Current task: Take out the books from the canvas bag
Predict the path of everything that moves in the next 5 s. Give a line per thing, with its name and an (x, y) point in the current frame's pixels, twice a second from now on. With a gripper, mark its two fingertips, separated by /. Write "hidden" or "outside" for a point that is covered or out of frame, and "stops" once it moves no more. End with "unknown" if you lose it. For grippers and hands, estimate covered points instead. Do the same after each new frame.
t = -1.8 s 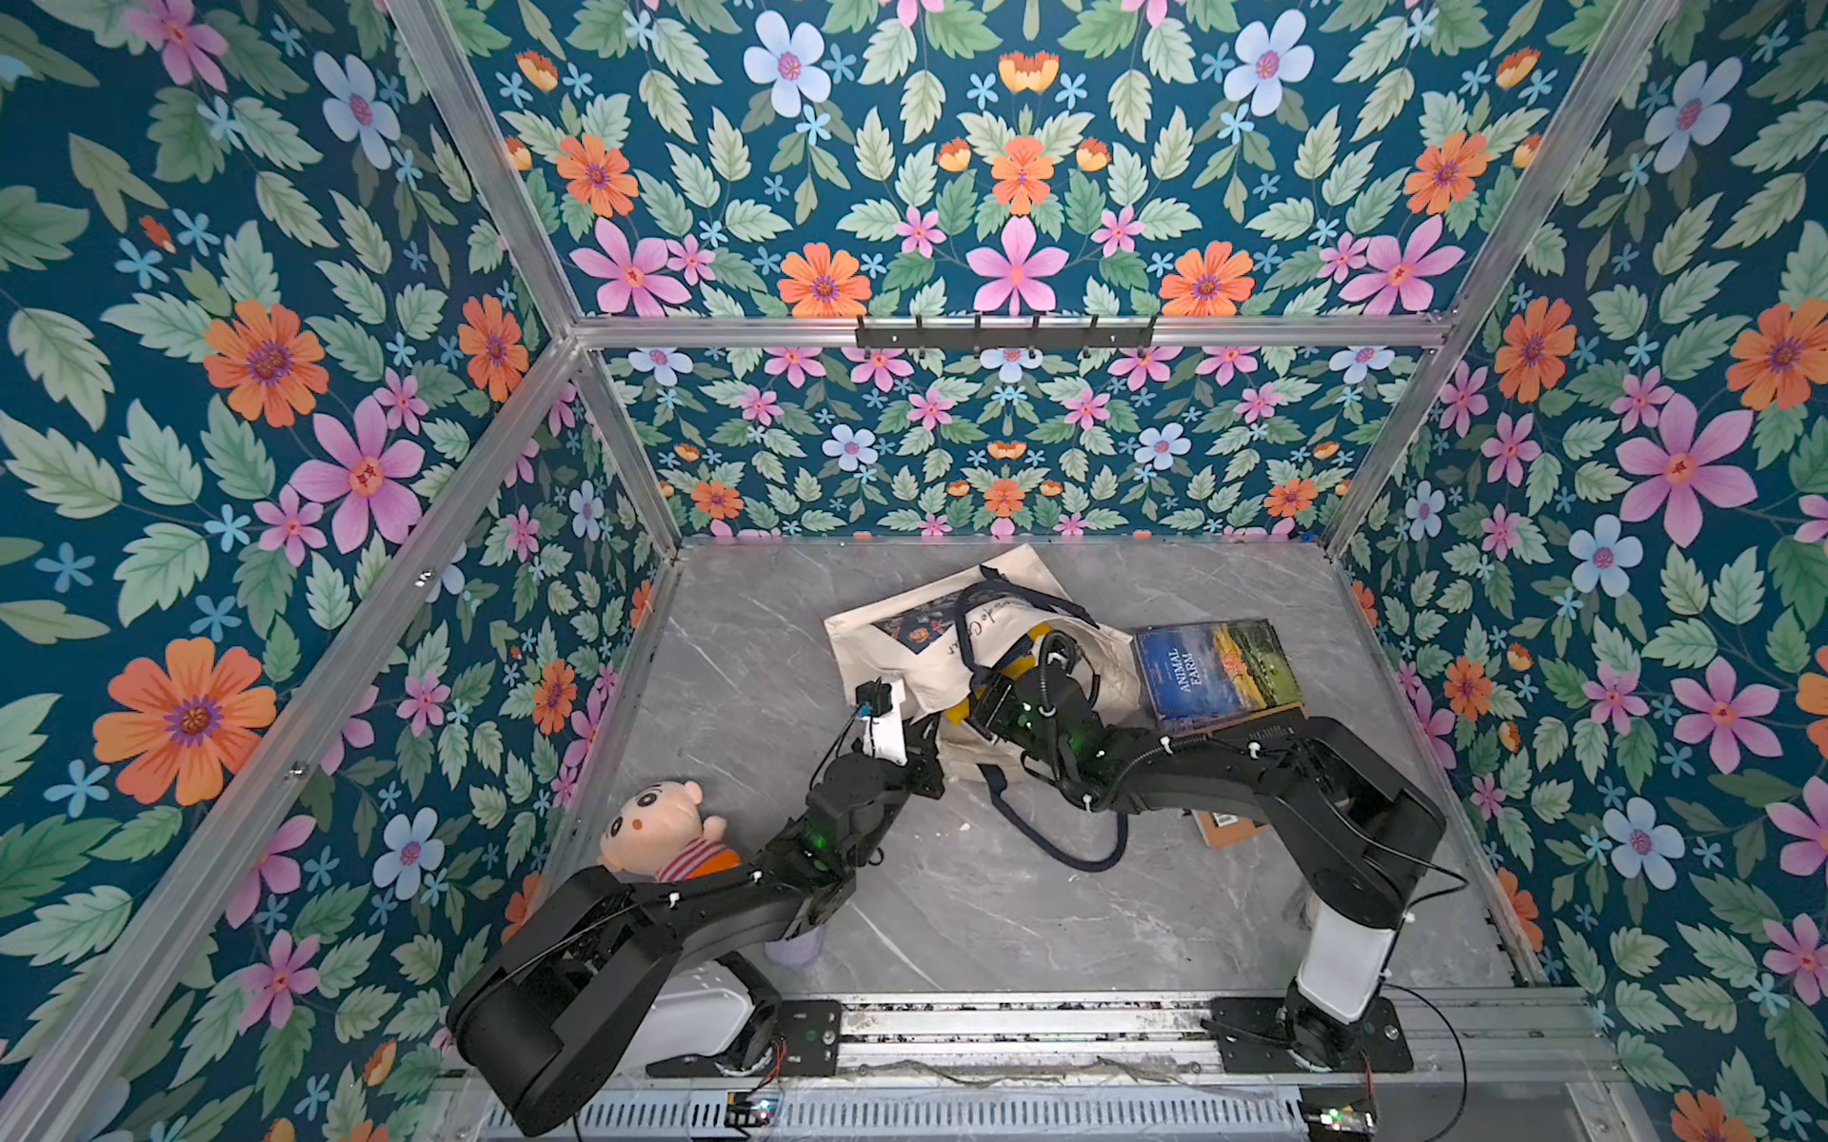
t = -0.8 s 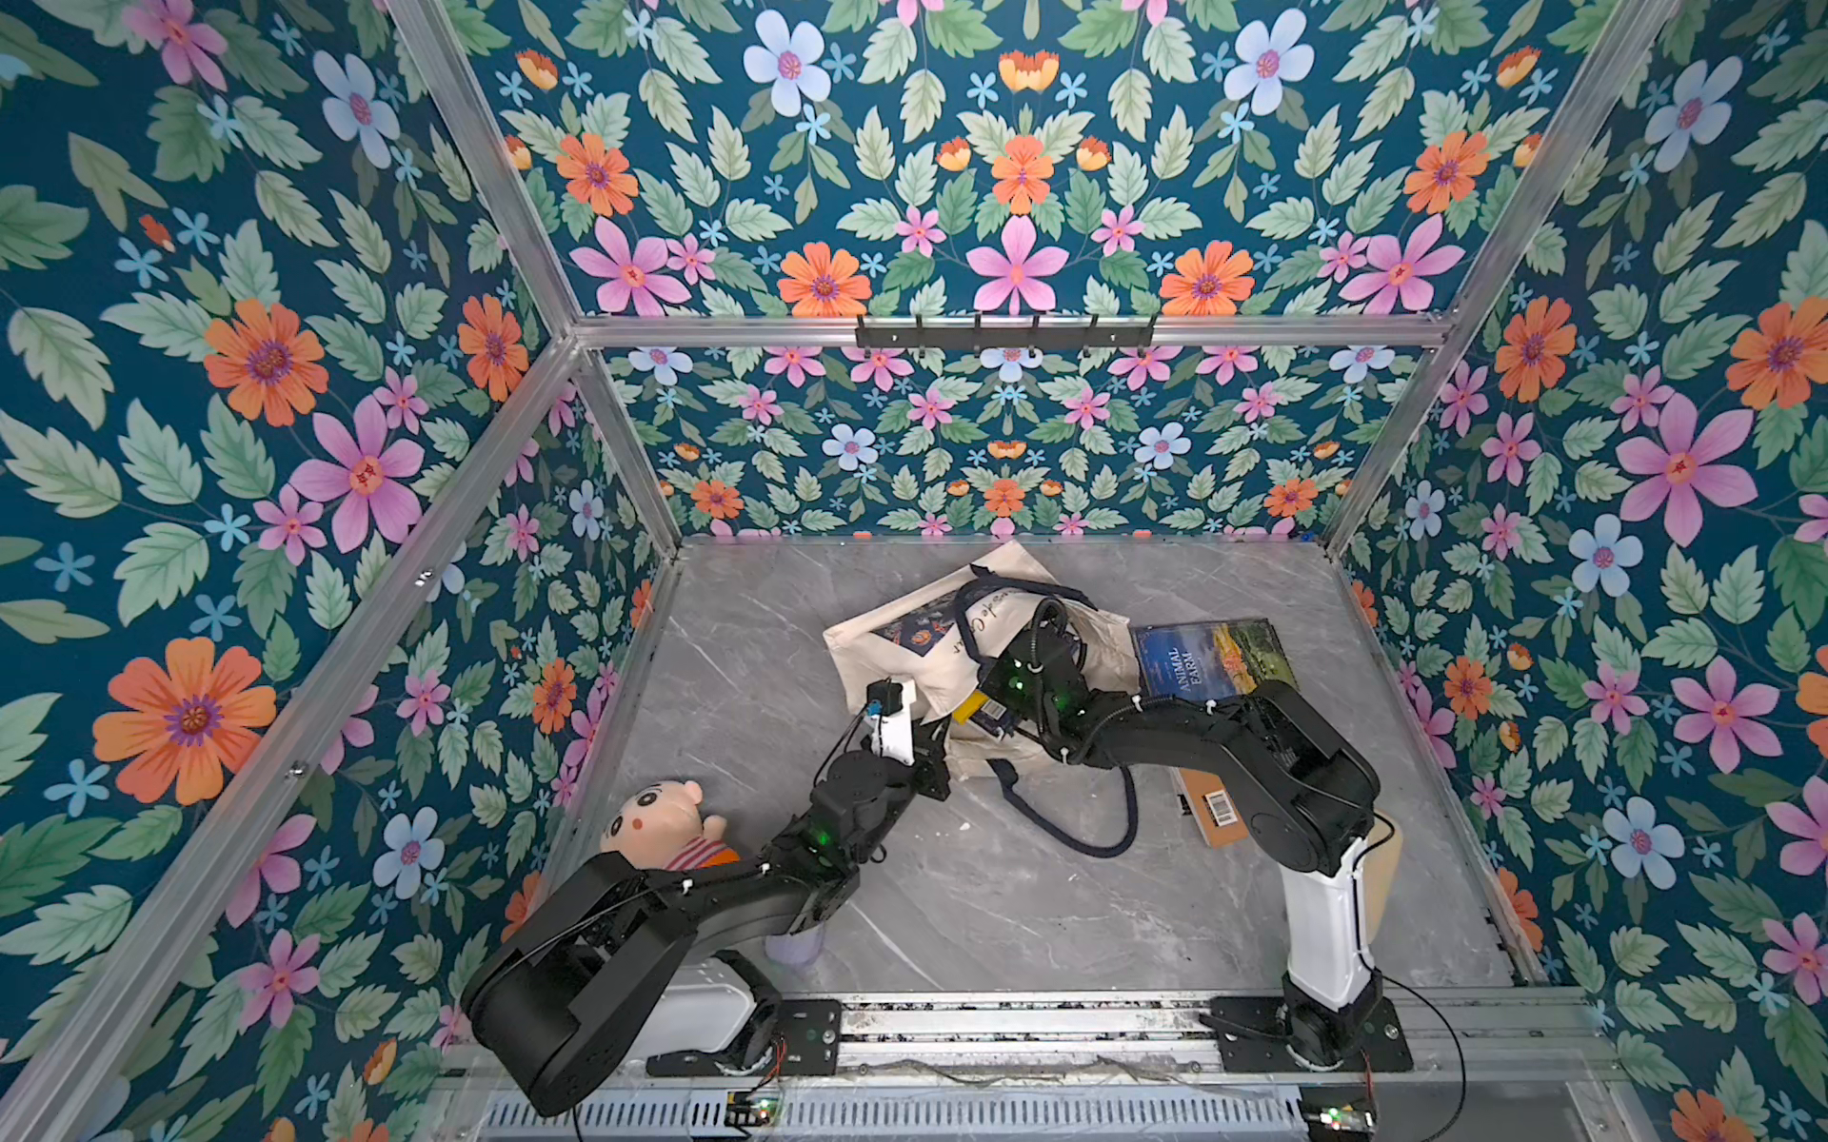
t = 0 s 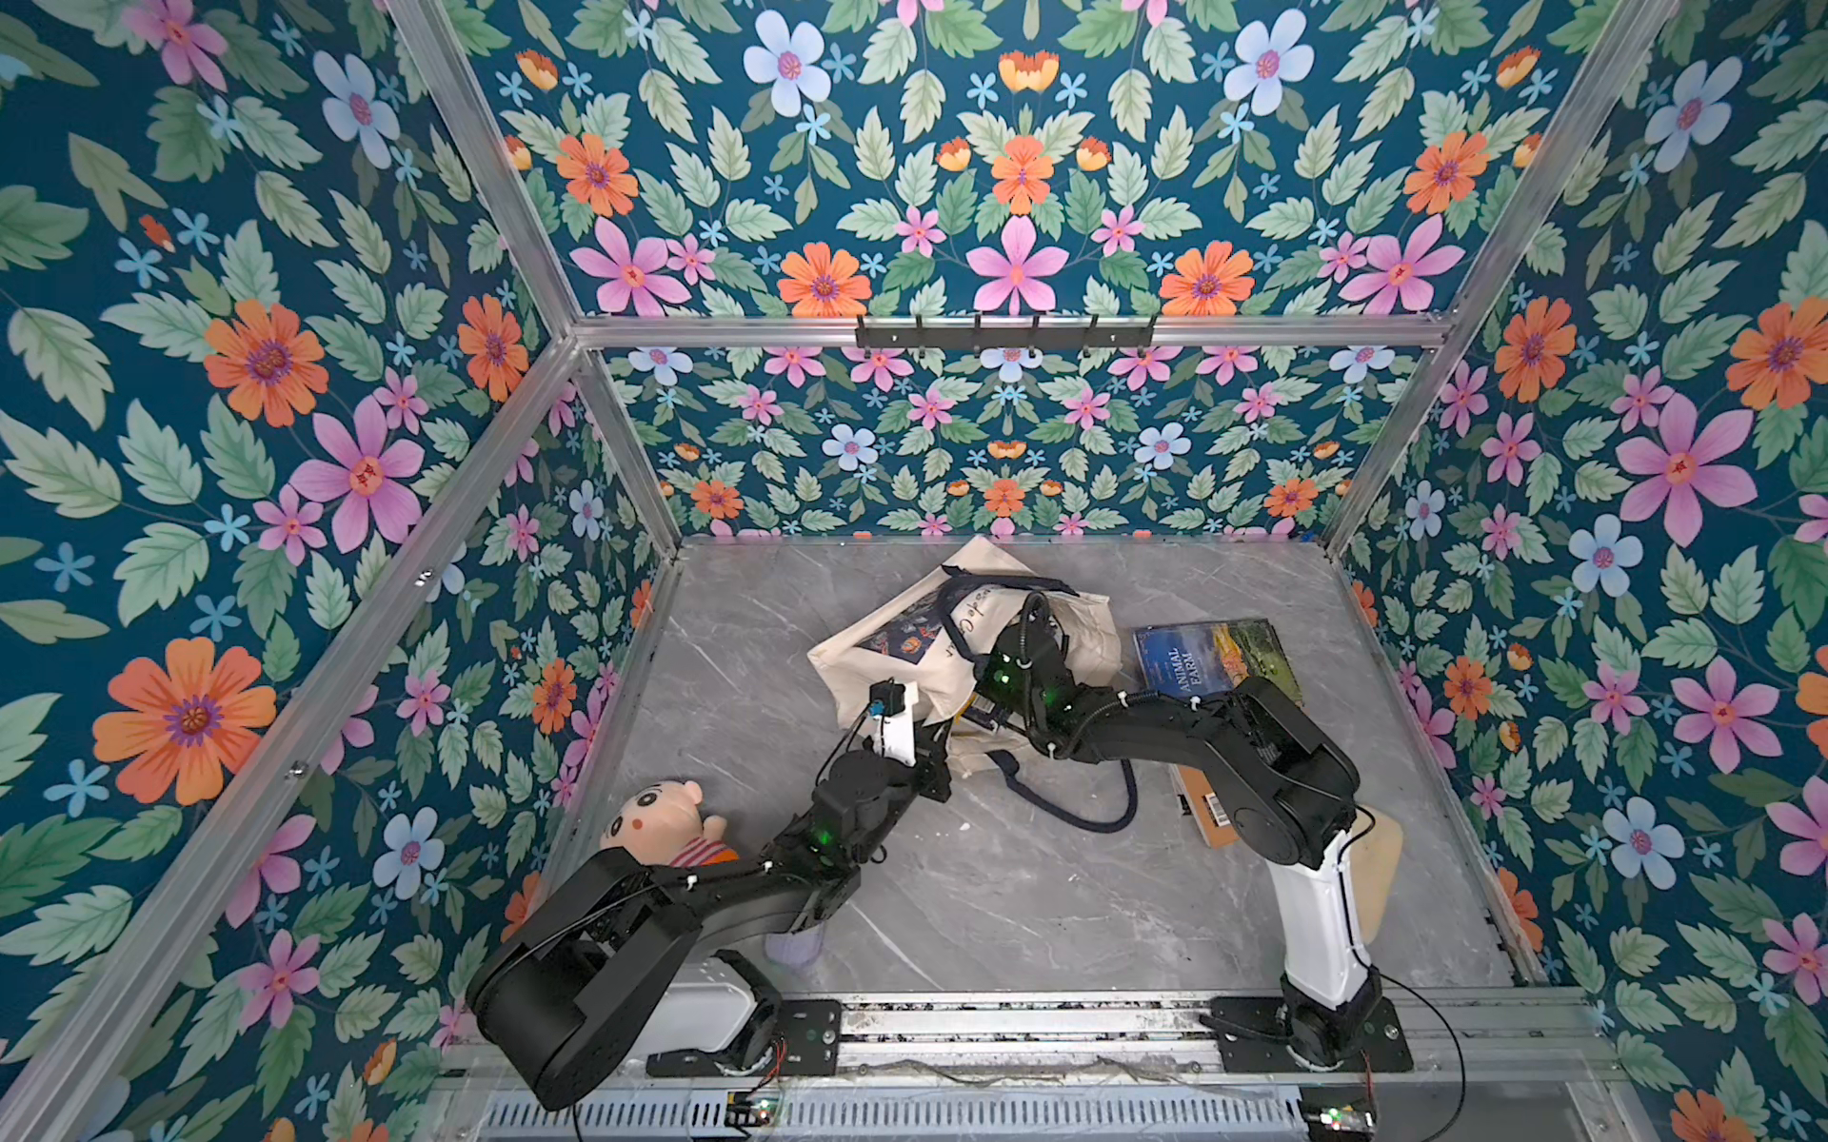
cream canvas tote bag: (960, 651) (945, 648) (940, 651) (927, 653) (924, 657) (931, 662) (931, 662) (928, 661) (923, 660) (931, 682) (951, 706)
blue book with yellow label: hidden hidden hidden (928, 648) hidden hidden hidden hidden hidden (957, 682) (969, 690)
yellow book: hidden hidden hidden (937, 654) hidden hidden hidden hidden hidden (968, 685) (982, 693)
dark navy book: hidden hidden hidden (957, 668) hidden hidden hidden hidden hidden (980, 708) (991, 717)
left gripper: (931, 714)/(945, 719) (931, 714)/(945, 719) (931, 714)/(945, 719) (897, 703)/(915, 709) (874, 686)/(908, 691) (868, 668)/(925, 671) (925, 674)/(956, 657) (947, 653)/(966, 630) (946, 614)/(963, 596) (947, 599)/(958, 594) (978, 612)/(989, 611)
right gripper: (960, 662)/(988, 631) (951, 671)/(977, 640) (948, 671)/(977, 637) (994, 701)/(999, 658) (1057, 731)/(1045, 687) (1123, 765)/(1111, 714) (1159, 792)/(1148, 734) (1167, 805)/(1152, 746) (1155, 810)/(1135, 753) (1046, 828)/(1027, 774) (976, 803)/(977, 758)

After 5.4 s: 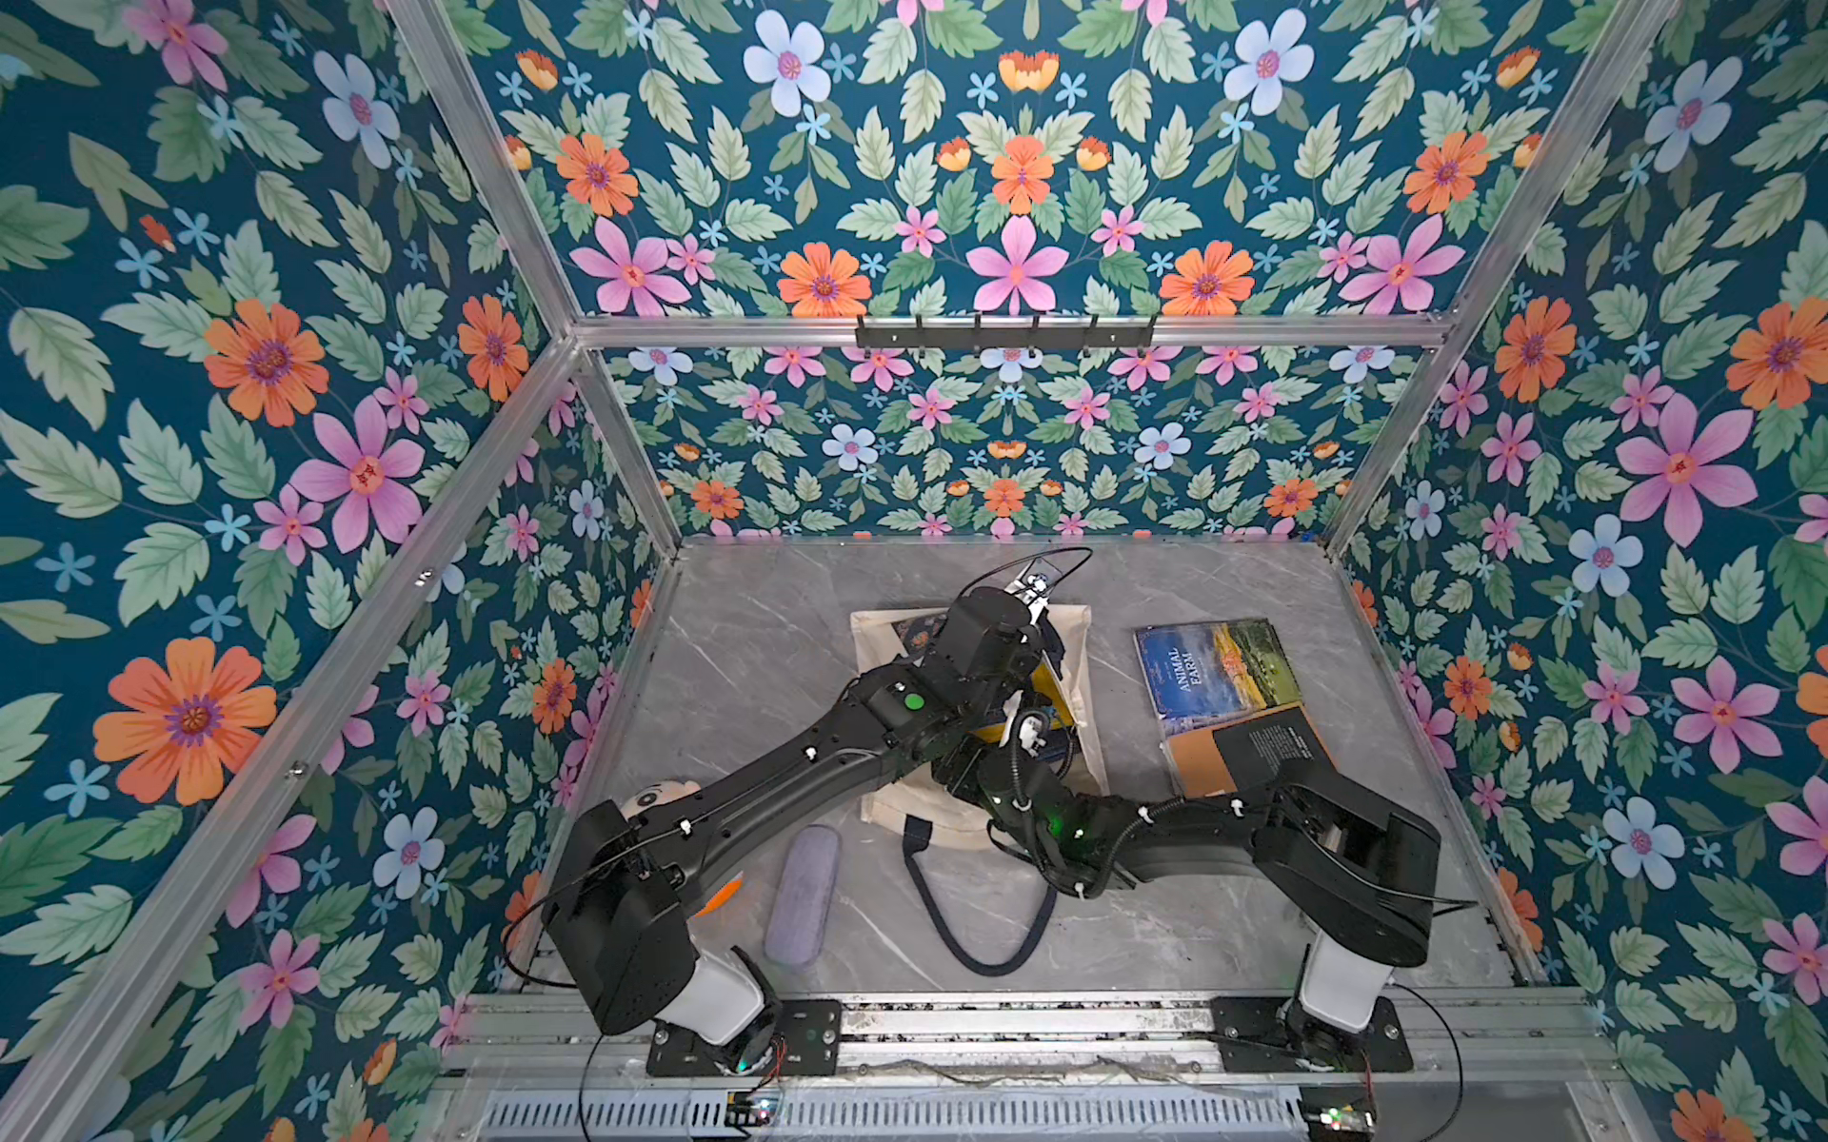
cream canvas tote bag: (971, 722) (974, 725) (977, 728) (986, 726) (990, 724) (970, 717) (952, 709) (944, 696) (938, 684) (947, 696) (962, 716)
right gripper: (940, 771)/(965, 734) (937, 762)/(965, 728) (934, 768)/(963, 734) (940, 762)/(967, 727) (946, 753)/(972, 720) (949, 738)/(976, 709) (950, 723)/(978, 697) (944, 712)/(972, 686) (939, 706)/(967, 681) (950, 715)/(977, 689) (969, 734)/(992, 705)

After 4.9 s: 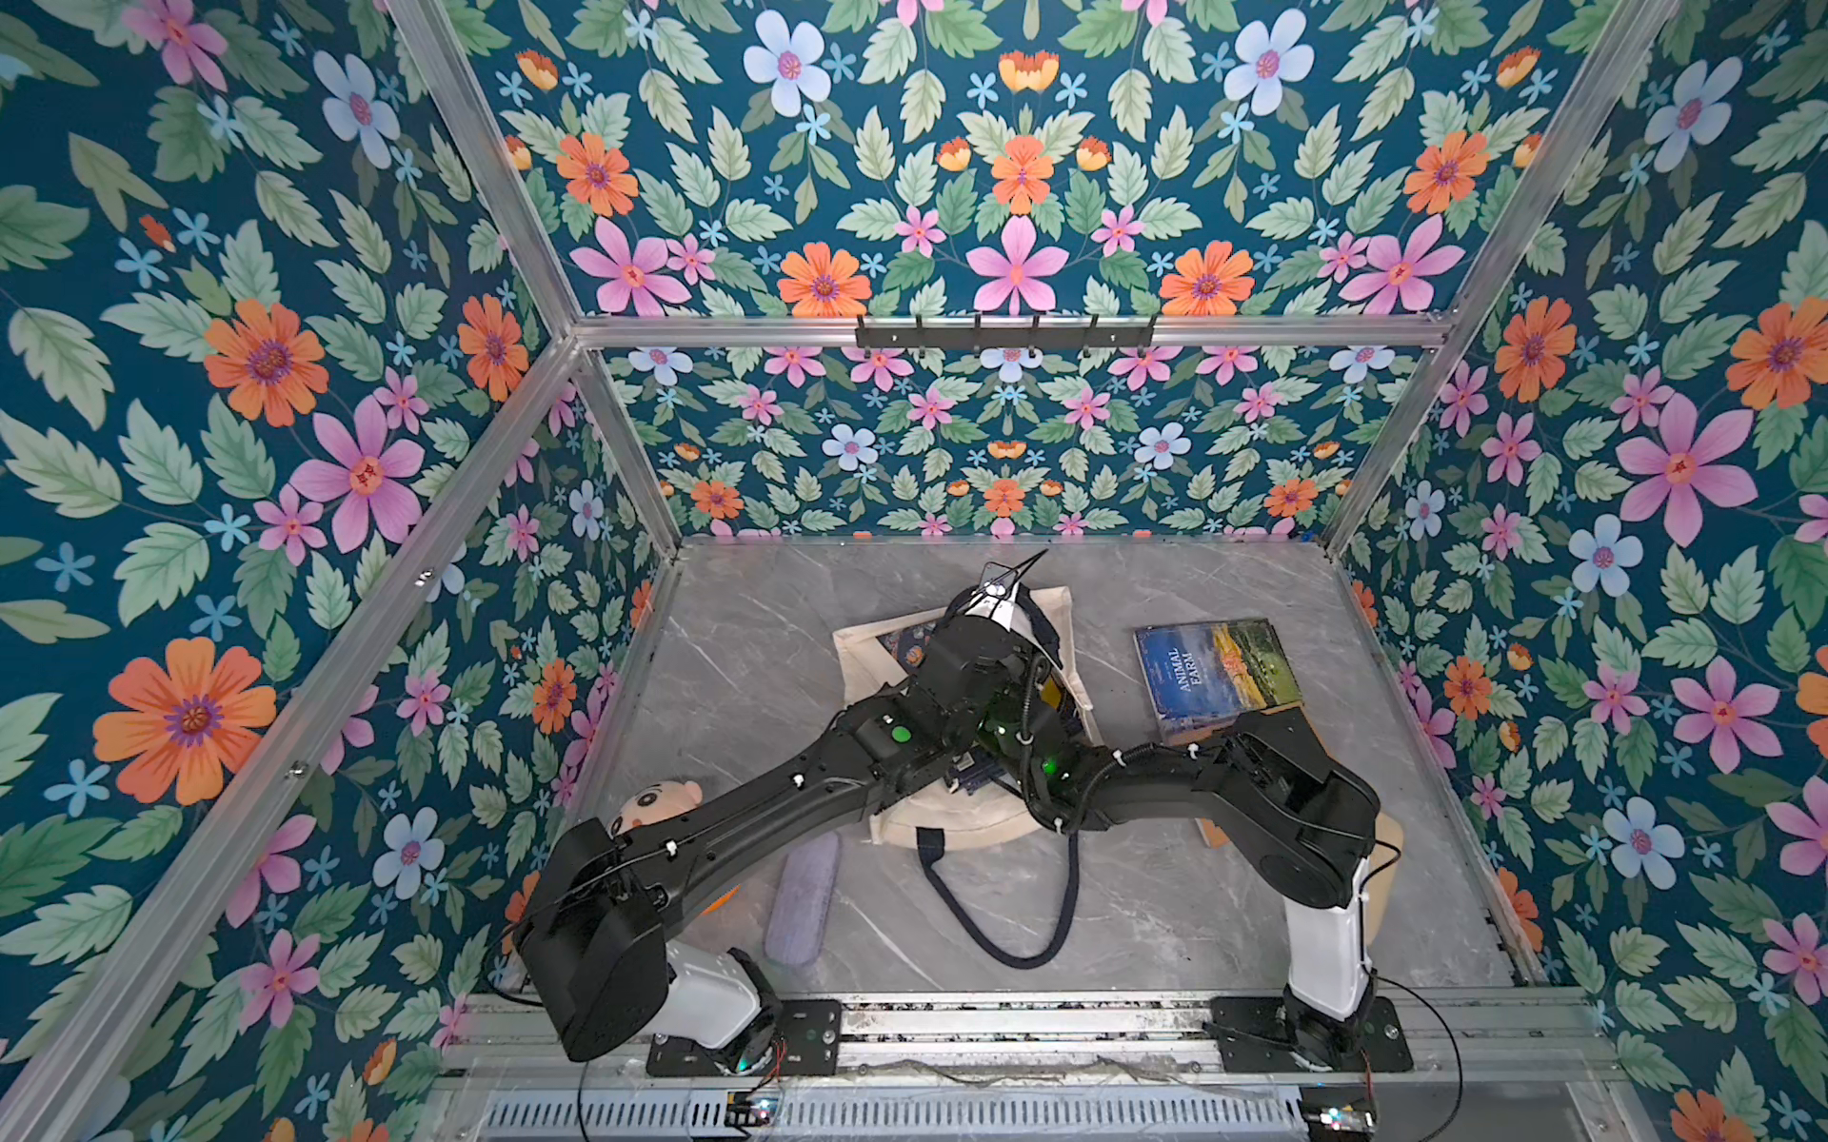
cream canvas tote bag: (963, 717) (960, 714) (956, 712) (951, 704) (948, 699) (948, 699) (941, 696) (925, 688) stops
blue book with yellow label: (980, 711) (977, 711) (973, 707) (968, 700) (965, 697) (965, 697) (967, 706) (995, 720) (1173, 681) (1220, 667) (1220, 665)
yellow book: (994, 702) (991, 702) (987, 698) (982, 691) (980, 688) (980, 688) hidden hidden (954, 674) stops
left gripper: (1005, 611)/(1017, 611) (1002, 611)/(1014, 611) (998, 609)/(1010, 609) (992, 605)/(1003, 605) (988, 602)/(1000, 602) (987, 601)/(998, 601) (969, 590)/(980, 590) (937, 580)/(949, 580) (944, 580)/(955, 580) (955, 580)/(966, 580) (959, 580)/(970, 580)
right gripper: (968, 731)/(991, 702) (974, 745)/(994, 714) (962, 739)/(984, 710) (957, 726)/(978, 701) (957, 718)/(975, 697) (963, 715)/(975, 699) (979, 711)/(984, 699) (1023, 709)/(1021, 698) (1201, 687)/(1201, 675) (1250, 671)/(1250, 660) (1252, 668)/(1252, 657)

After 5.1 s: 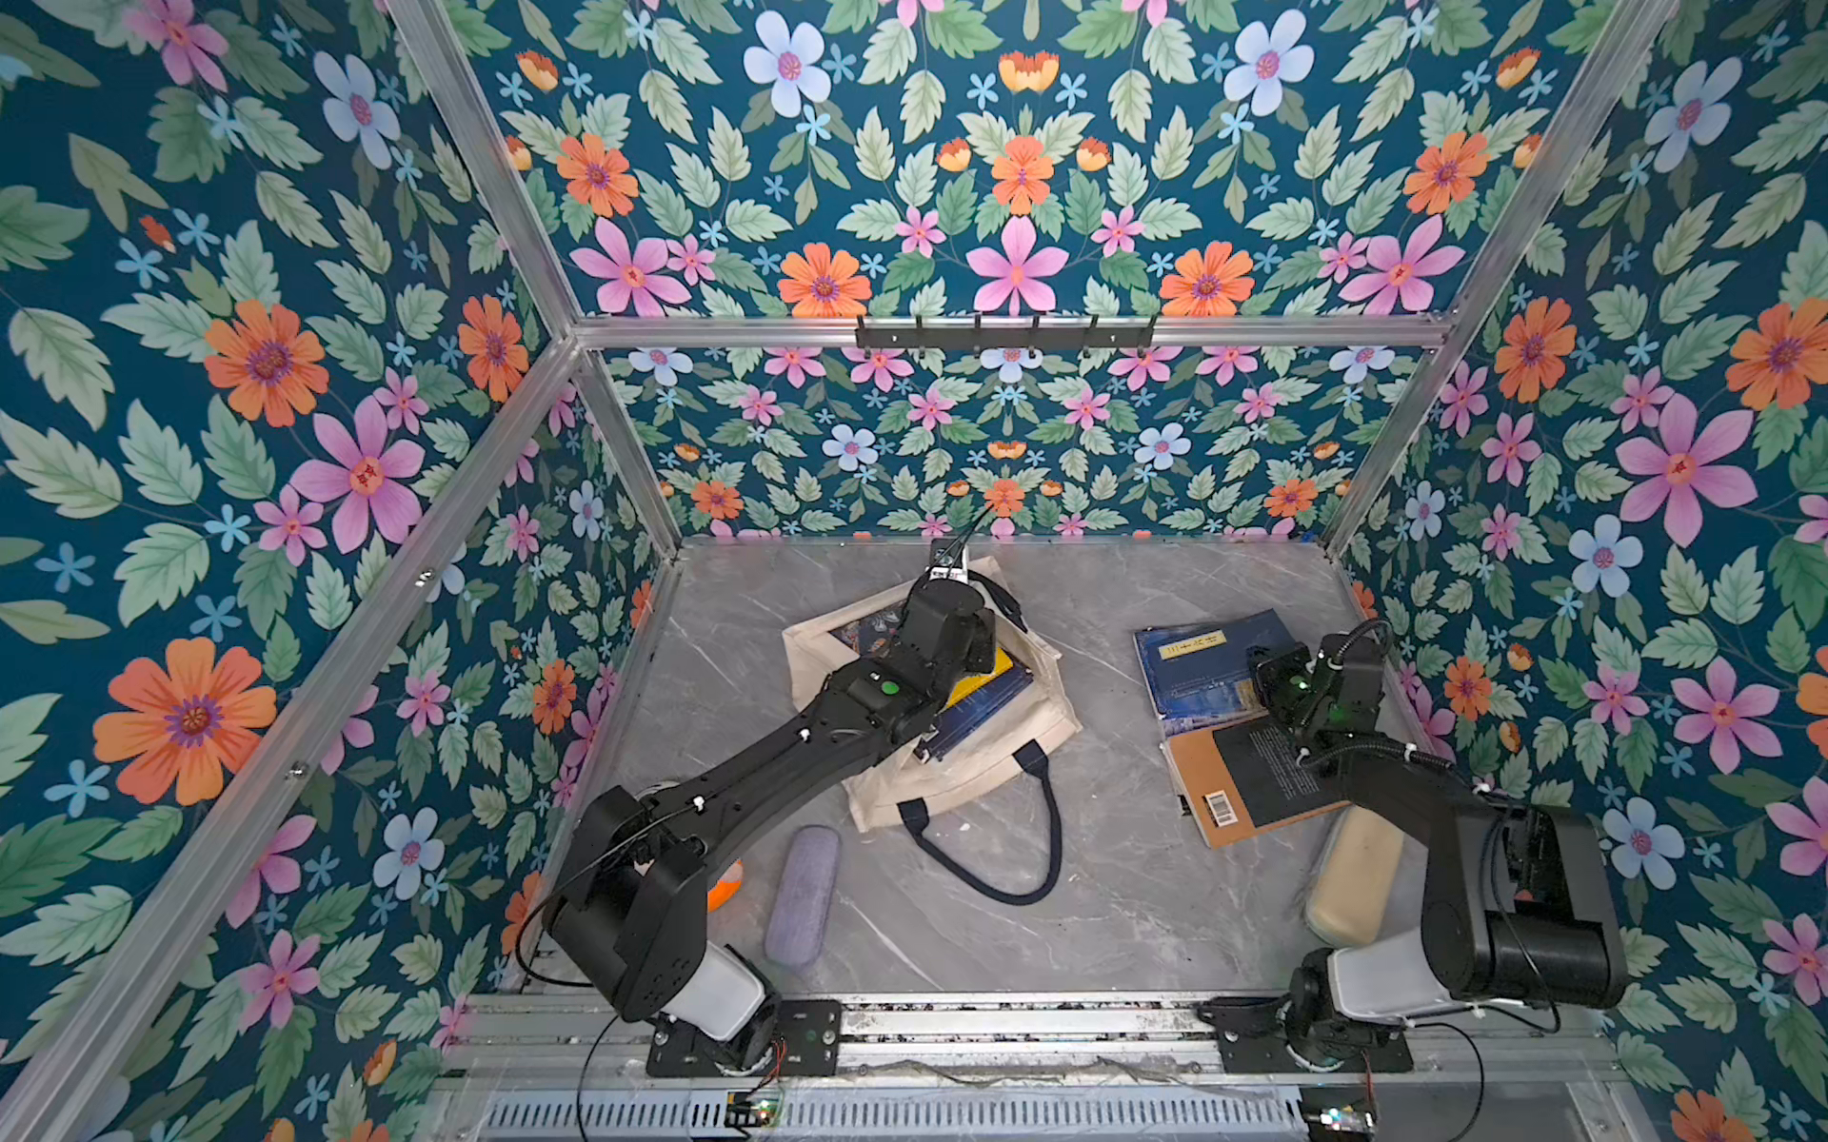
right gripper: (1251, 668)/(1251, 657) (1249, 670)/(1251, 657) (1250, 675)/(1255, 657) (1251, 686)/(1259, 654) (1260, 699)/(1273, 663) (1241, 755)/(1254, 722) (1234, 802)/(1257, 774) (1214, 799)/(1237, 779) (1208, 777)/(1228, 759) (1208, 760)/(1226, 743) (1142, 764)/(1153, 740)

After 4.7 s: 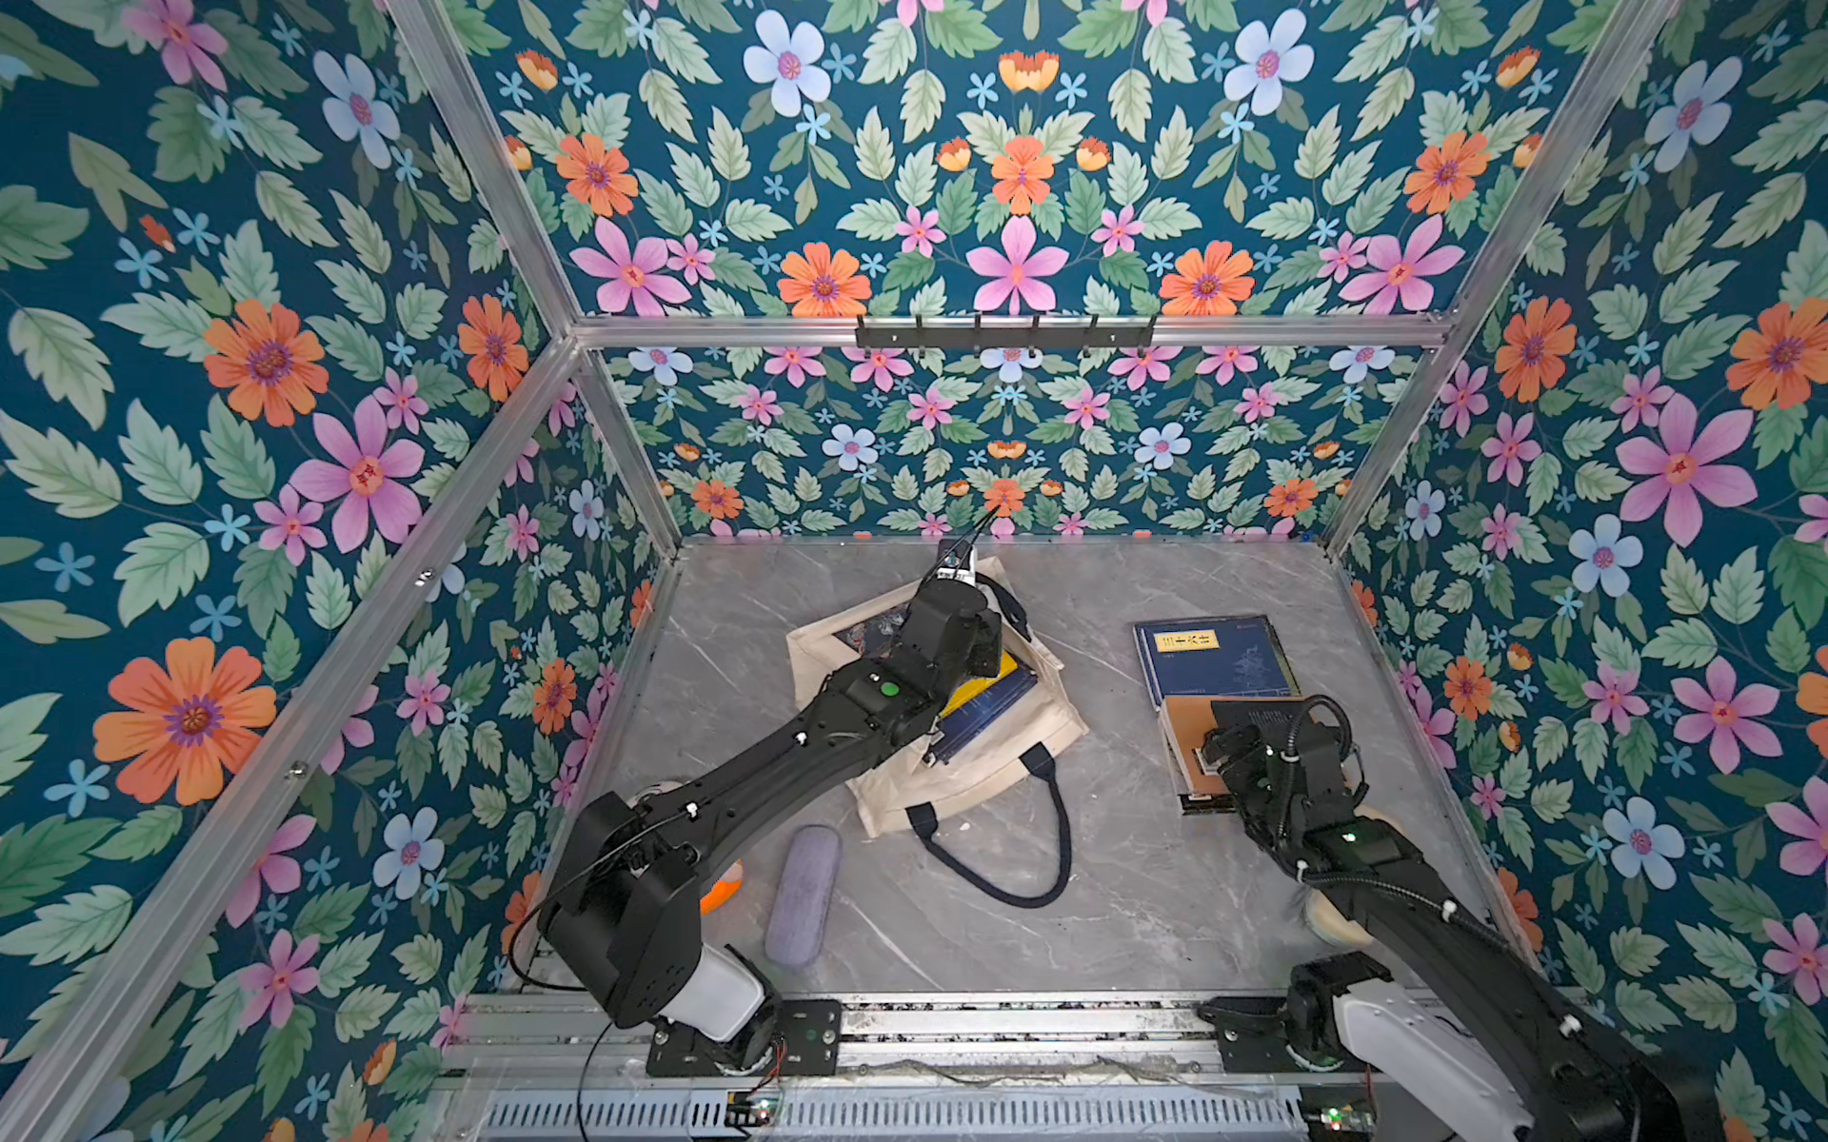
cream canvas tote bag: (931, 691) (938, 699) (945, 707) (950, 713) (955, 717) (962, 722) (959, 719) (958, 719) (965, 718) stops
yellow book: (957, 677) (964, 682) (971, 688) (971, 695) (972, 697) (976, 697) stops
right gripper: (1202, 754)/(1220, 737) (1111, 769)/(1120, 742) (1020, 784)/(1021, 748) (965, 764)/(979, 727) (944, 771)/(959, 732) (915, 822)/(920, 775) (924, 780)/(939, 740) (935, 762)/(957, 725) (939, 757)/(962, 721) (944, 752)/(967, 718) (950, 744)/(972, 710)

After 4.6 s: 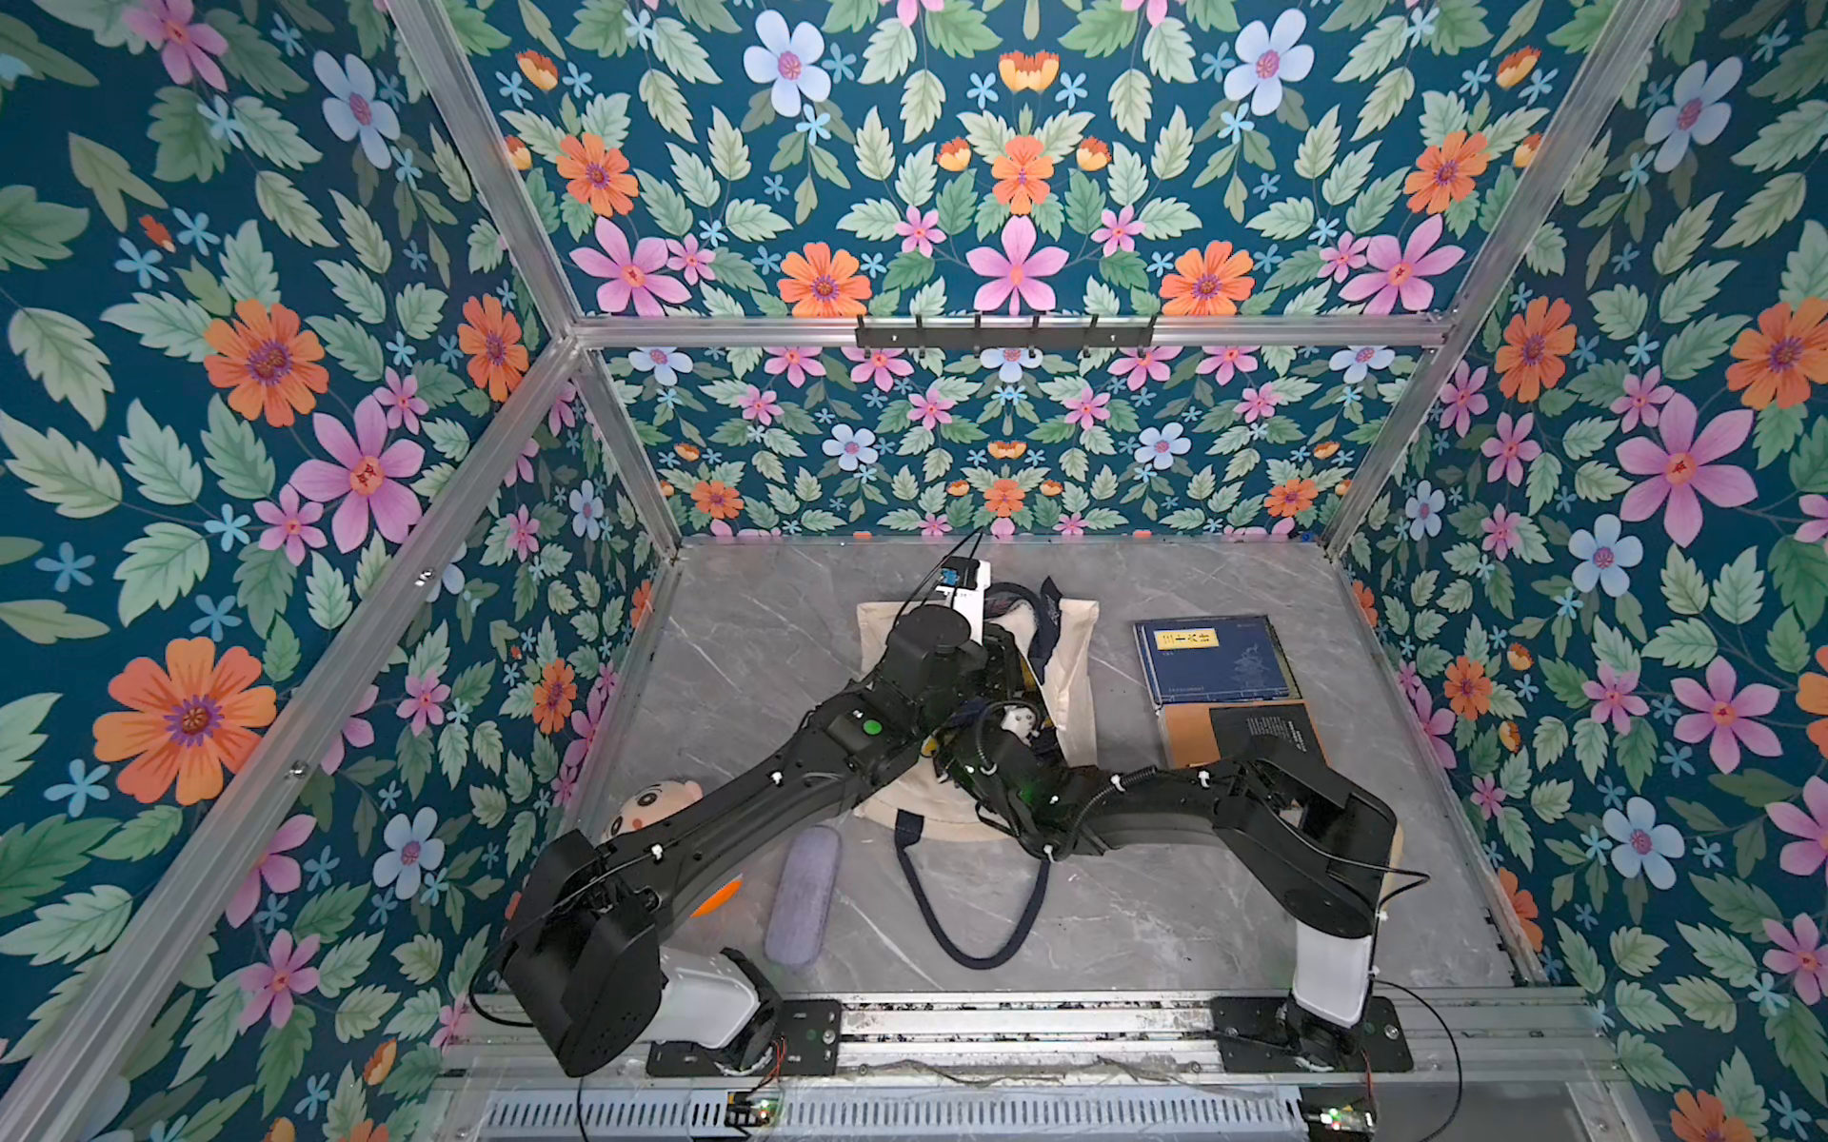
yellow book: (988, 699) (986, 692) (984, 684) (988, 686) (997, 700) (996, 708) (994, 714) (992, 721) (1001, 734) (1009, 740) (1014, 741)
right gripper: (945, 751)/(968, 717) (952, 741)/(974, 708) (959, 731)/(979, 699) (965, 738)/(986, 705) (975, 753)/(992, 725) (987, 748)/(995, 729) (992, 748)/(997, 731) (996, 748)/(999, 733) (1001, 763)/(1004, 751) (1011, 770)/(1014, 758) (1026, 768)/(1029, 756)

